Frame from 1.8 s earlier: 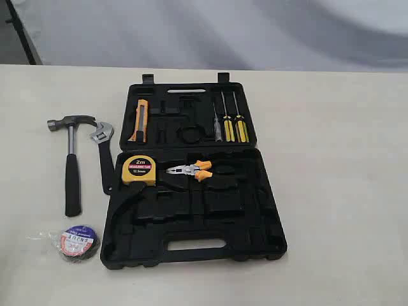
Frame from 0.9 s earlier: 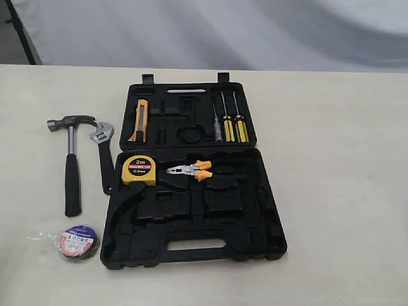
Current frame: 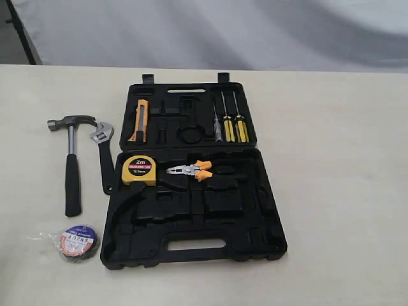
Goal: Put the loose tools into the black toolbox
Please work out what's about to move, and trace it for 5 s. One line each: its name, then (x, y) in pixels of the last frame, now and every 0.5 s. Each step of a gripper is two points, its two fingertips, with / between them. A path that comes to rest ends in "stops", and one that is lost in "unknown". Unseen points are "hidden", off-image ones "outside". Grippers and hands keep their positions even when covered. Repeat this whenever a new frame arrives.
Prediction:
wrapped electrical tape roll: (77, 243) (77, 243) (77, 243) (77, 243) (76, 246) (76, 251) (127, 179) (181, 117) (193, 125) (193, 131) (191, 131)
robot's right gripper: outside (287, 136)/(287, 136) (99, 220)/(99, 220) (35, 264)/(58, 236) (49, 272)/(85, 223) (62, 268)/(86, 234) (80, 193)/(109, 165) (170, 118)/(198, 109) (183, 132)/(207, 123) (180, 136)/(205, 128) (186, 121)/(193, 119)

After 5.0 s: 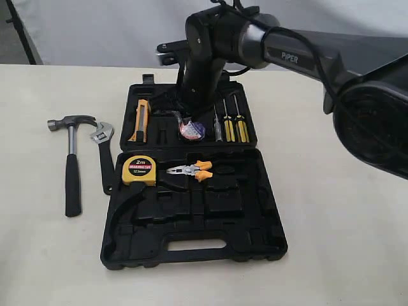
black-handled claw hammer: (72, 164) (72, 164) (72, 164) (72, 164) (53, 172) (27, 208) (37, 258) (75, 283) (91, 284) stops
robot's right gripper: (186, 121)/(193, 119) (180, 131)/(199, 126) (158, 120)/(178, 117) (56, 178)/(86, 165) (64, 207)/(82, 198) (54, 224)/(73, 214) outside outside outside/(128, 288) (29, 293)/(66, 253) (67, 288)/(82, 269)

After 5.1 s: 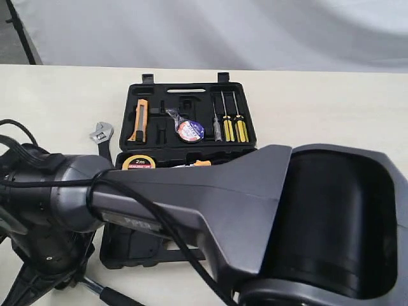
black-handled claw hammer: (92, 285) (134, 228) (185, 195) (192, 213) (190, 219) stops
robot's right gripper: (69, 284)/(78, 273) (24, 218)/(34, 206) (148, 209)/(150, 198) (152, 223)/(153, 212) (151, 229)/(153, 206) (148, 203)/(148, 203) (142, 204)/(142, 204) (156, 227)/(156, 227) (117, 179)/(117, 179) (92, 165)/(92, 165) (92, 152)/(117, 140)

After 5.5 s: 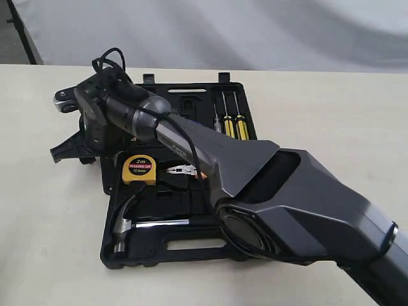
adjustable wrench: (105, 157) (76, 193) (48, 229) (48, 229) (48, 228) (48, 228) (49, 229) (50, 230) (56, 236) (53, 227) (102, 186)
robot's right gripper: (90, 165)/(113, 157) (64, 198)/(78, 191) (34, 228)/(52, 218) (24, 220)/(58, 199) (36, 231)/(51, 219) (4, 181)/(5, 181) (40, 207)/(59, 190) (25, 244)/(52, 216) (42, 243)/(53, 229) (37, 230)/(49, 216) (50, 192)/(61, 177)

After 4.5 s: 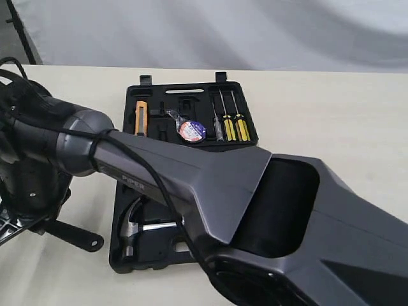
adjustable wrench: (53, 227) (102, 186) (184, 176) (219, 188) (212, 196) (212, 198) (207, 196) (203, 195) stops
robot's right gripper: (37, 230)/(49, 216) (50, 192)/(61, 177) (209, 173)/(214, 160) (199, 186)/(203, 174) (205, 193)/(205, 193) (196, 180)/(196, 180) (189, 193)/(189, 192) (190, 179)/(190, 179) (246, 182)/(246, 182) (255, 210)/(255, 210) (257, 203)/(257, 203)

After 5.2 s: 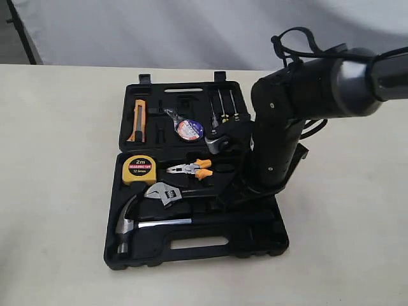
black-handled claw hammer: (193, 222) (193, 222) (191, 221) (191, 221) (191, 221) (182, 220) (167, 218) stops
adjustable wrench: (200, 193) (200, 193) (198, 193) (198, 193) (198, 193) (190, 193) (179, 193) stops
open black toolbox: (193, 174) (193, 174) (192, 173) (192, 173) (192, 173) (185, 173) (175, 172) stops
robot's right gripper: (257, 203)/(257, 203) (226, 177)/(226, 177) (221, 188)/(221, 188) (266, 177)/(266, 177) (313, 214)/(313, 214) (278, 243)/(278, 243) (318, 167)/(318, 167) outside outside outside outside

